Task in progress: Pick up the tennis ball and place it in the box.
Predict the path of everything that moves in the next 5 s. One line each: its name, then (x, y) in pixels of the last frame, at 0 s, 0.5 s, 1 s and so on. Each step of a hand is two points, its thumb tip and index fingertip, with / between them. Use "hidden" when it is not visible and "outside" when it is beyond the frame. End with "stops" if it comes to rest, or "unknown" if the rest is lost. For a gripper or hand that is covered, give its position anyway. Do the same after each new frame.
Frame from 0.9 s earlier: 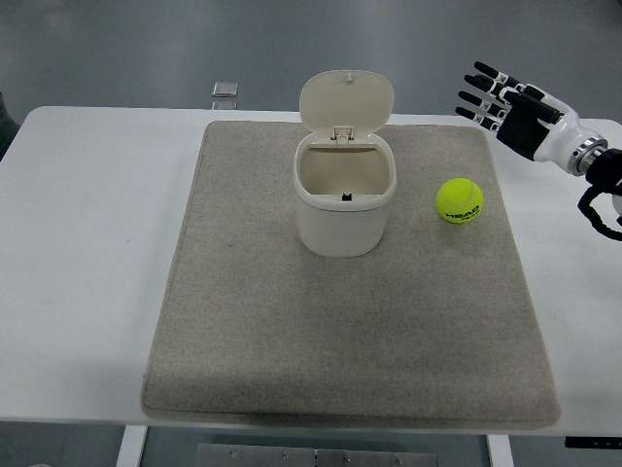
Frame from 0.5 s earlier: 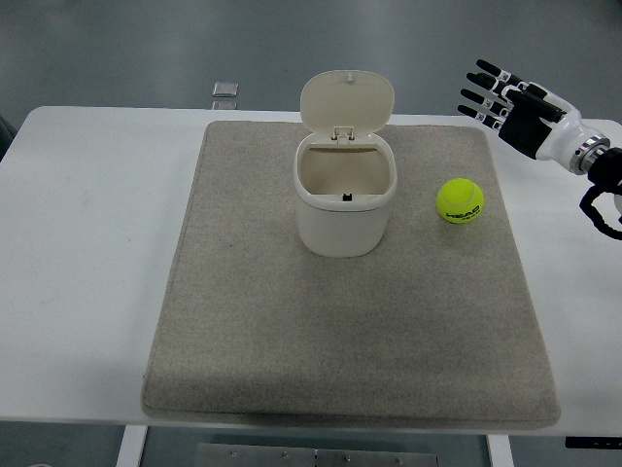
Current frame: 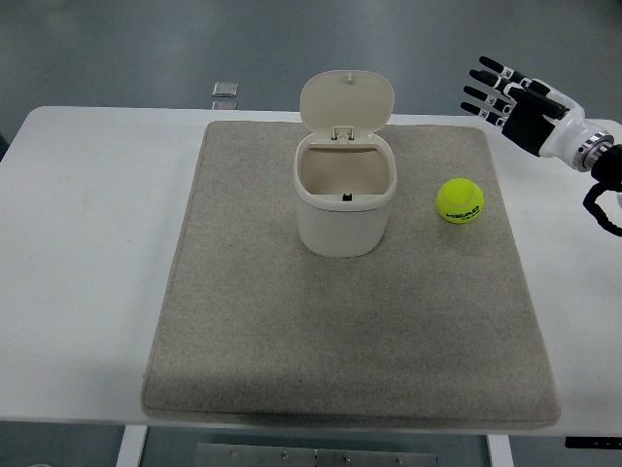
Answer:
yellow tennis ball: (460, 200) (460, 200) (460, 200) (460, 200) (460, 200) (460, 200) (460, 200) (460, 200) (459, 200) (455, 184) (464, 151)
black and white robot hand: (510, 91)/(480, 59) (506, 90)/(477, 52) (486, 123)/(472, 76) (465, 172)/(452, 117) (462, 203)/(440, 149) (458, 216)/(435, 162) (458, 223)/(433, 170) (456, 225)/(434, 184) (454, 222)/(434, 187) (450, 207)/(429, 170) (460, 177)/(435, 136)

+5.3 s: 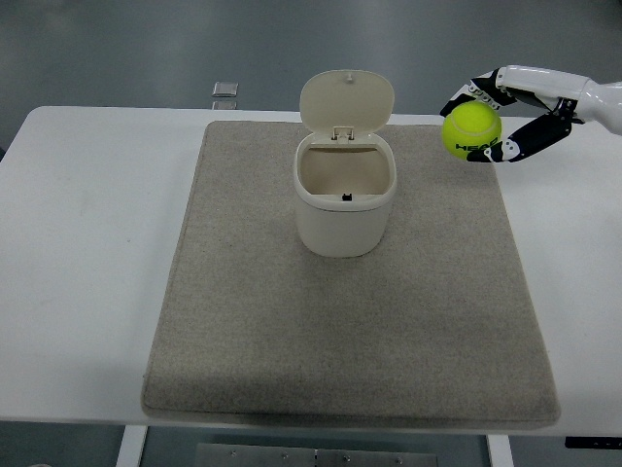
yellow tennis ball: (471, 130) (416, 141) (369, 143) (365, 148) (364, 156) (362, 166) (359, 183) (359, 191) stops
black and white robot hand: (467, 158)/(441, 114) (416, 170)/(384, 125) (368, 172)/(338, 125) (362, 175)/(336, 130) (361, 183)/(335, 134) (359, 185)/(331, 124) (386, 183)/(350, 122) (420, 150)/(384, 85) (444, 100)/(425, 36) (465, 98)/(454, 48) (503, 111)/(476, 76)

